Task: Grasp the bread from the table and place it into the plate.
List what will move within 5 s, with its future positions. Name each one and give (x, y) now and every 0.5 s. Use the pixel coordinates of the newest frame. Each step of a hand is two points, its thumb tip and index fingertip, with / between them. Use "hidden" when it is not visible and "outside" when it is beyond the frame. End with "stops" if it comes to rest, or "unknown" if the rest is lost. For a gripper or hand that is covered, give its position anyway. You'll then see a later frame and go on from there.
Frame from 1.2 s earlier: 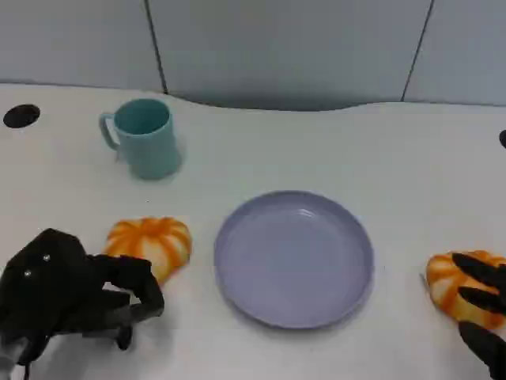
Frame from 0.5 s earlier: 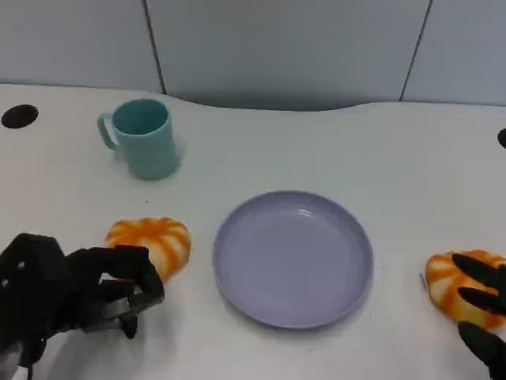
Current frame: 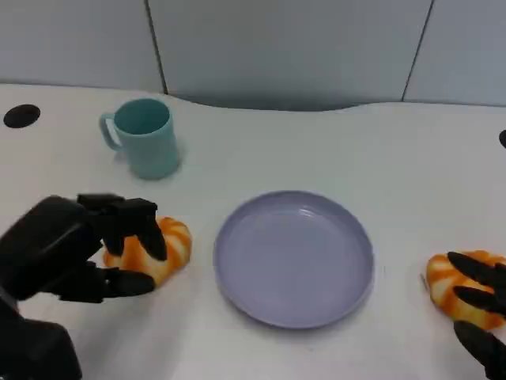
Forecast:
orange striped round bread: (148, 251) (149, 251) (149, 251) (150, 251) (162, 234) (171, 211) (184, 167) (246, 191) (275, 217) (295, 239) (293, 282)
left black robot hand: (152, 284)/(162, 257) (151, 282)/(165, 246) (150, 279)/(167, 235) (149, 276)/(170, 224) (156, 260)/(171, 214) (161, 240)/(172, 197) (165, 207)/(184, 156) (218, 230)/(248, 180) (240, 247)/(279, 202) (255, 258)/(301, 221) (247, 260)/(310, 204)
right black robot hand: (455, 324)/(449, 254) (454, 325)/(448, 254) (453, 325)/(447, 255) (451, 326)/(447, 255) (452, 326)/(451, 251) (453, 326)/(454, 248) (449, 322)/(451, 245) (447, 323)/(449, 246) (446, 325)/(447, 248) stops

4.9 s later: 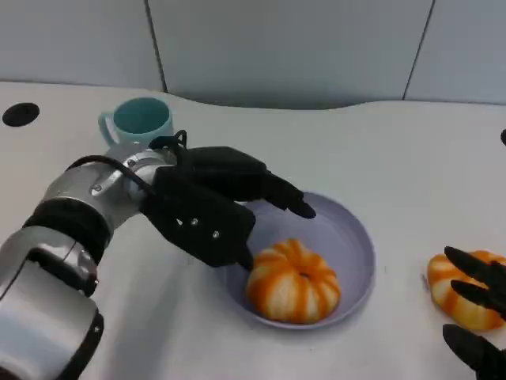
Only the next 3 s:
left black robot hand: (251, 267)/(313, 215) (235, 231)/(296, 160) (187, 249)/(226, 194) (155, 285)/(170, 260) (157, 313)/(161, 311) (157, 320)/(160, 323) (154, 329)/(157, 333)
right black robot hand: (444, 327)/(446, 249) (445, 327)/(447, 249) (448, 328)/(449, 250) (453, 329)/(453, 251) (457, 331)/(457, 254) (457, 340)/(456, 263) (453, 349)/(451, 272)

